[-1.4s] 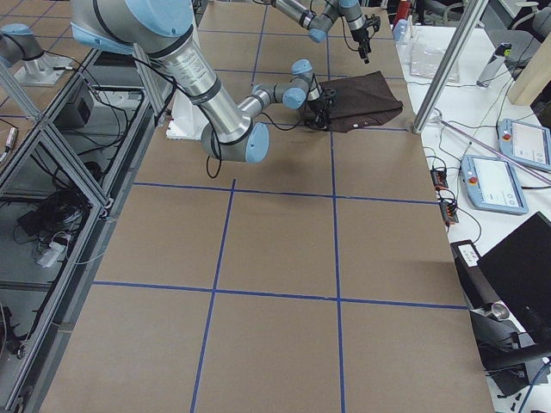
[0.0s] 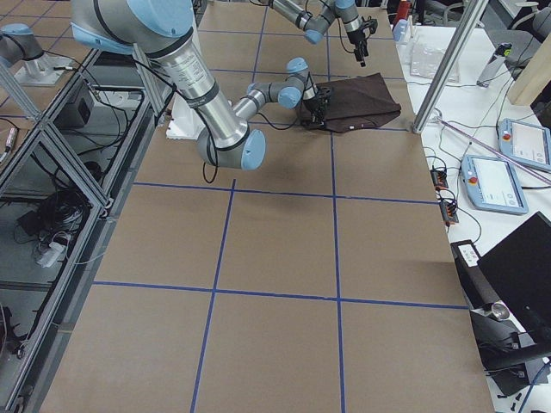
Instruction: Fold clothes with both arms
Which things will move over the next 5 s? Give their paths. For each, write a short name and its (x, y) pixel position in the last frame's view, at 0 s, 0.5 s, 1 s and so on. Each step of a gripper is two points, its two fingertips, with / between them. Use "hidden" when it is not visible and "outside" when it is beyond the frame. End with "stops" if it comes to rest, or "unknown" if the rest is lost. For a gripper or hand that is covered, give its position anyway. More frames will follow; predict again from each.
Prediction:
dark brown shirt: (351, 103) (335, 112) (320, 121) (307, 127) stops
robot's left gripper: (366, 58)/(363, 68) (355, 64)/(352, 71) (352, 66)/(349, 73) stops
robot's right gripper: (324, 127)/(324, 128) (294, 133)/(294, 133) (275, 144)/(275, 144) (273, 146)/(272, 150) (264, 137)/(265, 150) (255, 128)/(259, 140) (255, 130)/(259, 137) (255, 130)/(258, 135) (252, 127)/(256, 133) (253, 128)/(256, 132) (257, 129)/(257, 129)

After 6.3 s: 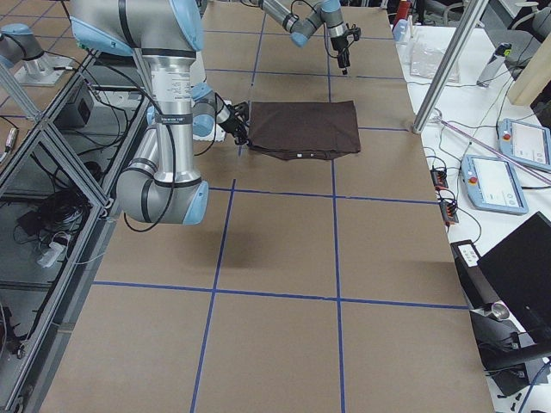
robot's left gripper: (348, 69)/(345, 76) (347, 70)/(344, 77) (326, 80)/(324, 85) (281, 88)/(282, 91) (257, 99)/(259, 102) (251, 102)/(254, 106) (251, 103)/(254, 107) stops
robot's right gripper: (251, 145)/(251, 146) (250, 133)/(250, 143) (256, 111)/(254, 129) (267, 110)/(262, 129) (272, 114)/(266, 133) stops

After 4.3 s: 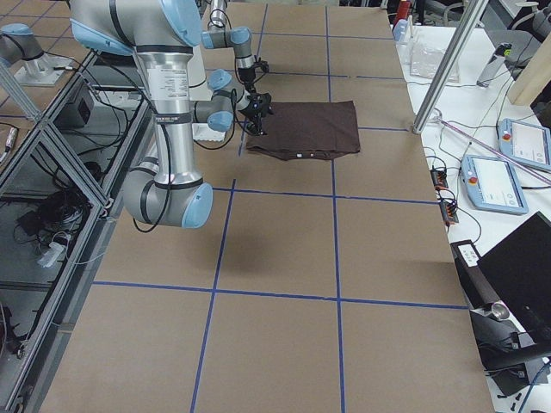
robot's right gripper: (272, 115)/(266, 134) (272, 116)/(266, 135) (272, 123)/(264, 139) (267, 135)/(259, 149) (263, 138)/(256, 152) (263, 139)/(256, 152) (262, 140)/(255, 152) (262, 140)/(255, 152) (262, 141)/(255, 151) (262, 140)/(255, 150) (260, 143)/(258, 147)

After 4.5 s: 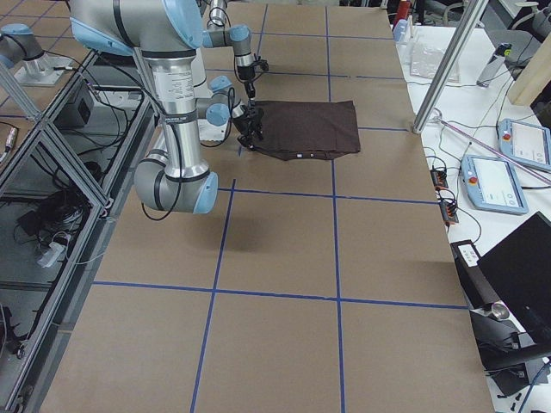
robot's left gripper: (252, 106)/(253, 106) (252, 106)/(253, 106) (252, 105)/(252, 105) (245, 81)/(246, 81) (248, 71)/(248, 71) (281, 75)/(281, 75) (303, 81)/(303, 82) (311, 89)/(311, 89) (312, 93)/(313, 93) (318, 81)/(318, 89) (319, 78)/(319, 87)
robot's right gripper: (262, 140)/(255, 150) (261, 143)/(258, 147) (260, 143)/(259, 144) (257, 124)/(256, 125) (252, 115)/(252, 116) (281, 113)/(281, 114) (312, 123)/(311, 124) (323, 131)/(322, 131) (323, 132)/(321, 135) (316, 115)/(312, 129) (301, 117)/(301, 130)

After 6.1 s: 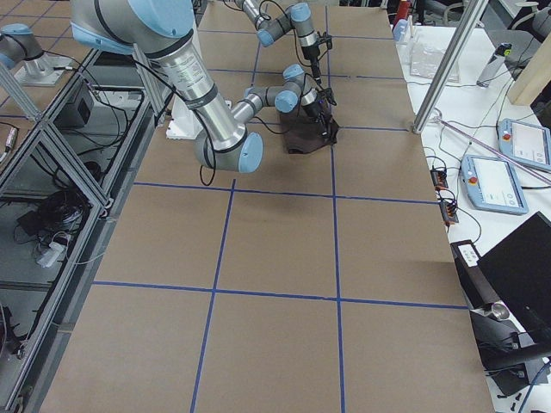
robot's left gripper: (319, 77)/(319, 85) (317, 76)/(318, 84) (310, 92)/(312, 101) (305, 100)/(307, 110) (319, 97)/(321, 107) (337, 83)/(340, 94) (344, 78)/(345, 89) (341, 73)/(342, 83) (334, 44)/(332, 55) (328, 14)/(323, 24) (321, 2)/(318, 11)
robot's right gripper: (328, 127)/(328, 138) (357, 125)/(356, 137) (358, 118)/(357, 132) (354, 120)/(353, 134) (354, 120)/(354, 134) (353, 121)/(353, 135) (352, 121)/(352, 136) (351, 125)/(352, 140) (343, 155)/(349, 172) (318, 220)/(325, 243) (290, 259)/(291, 288)

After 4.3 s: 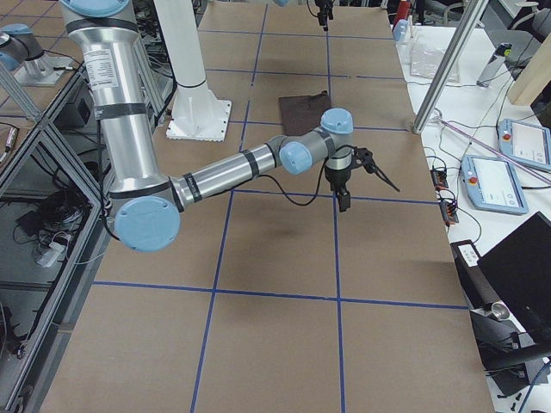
robot's left gripper: (331, 22)/(326, 33) (324, 7)/(321, 16) outside/(311, 5) outside stops
robot's right gripper: (332, 193)/(341, 212) (299, 252)/(301, 279) (282, 260)/(282, 289) stops

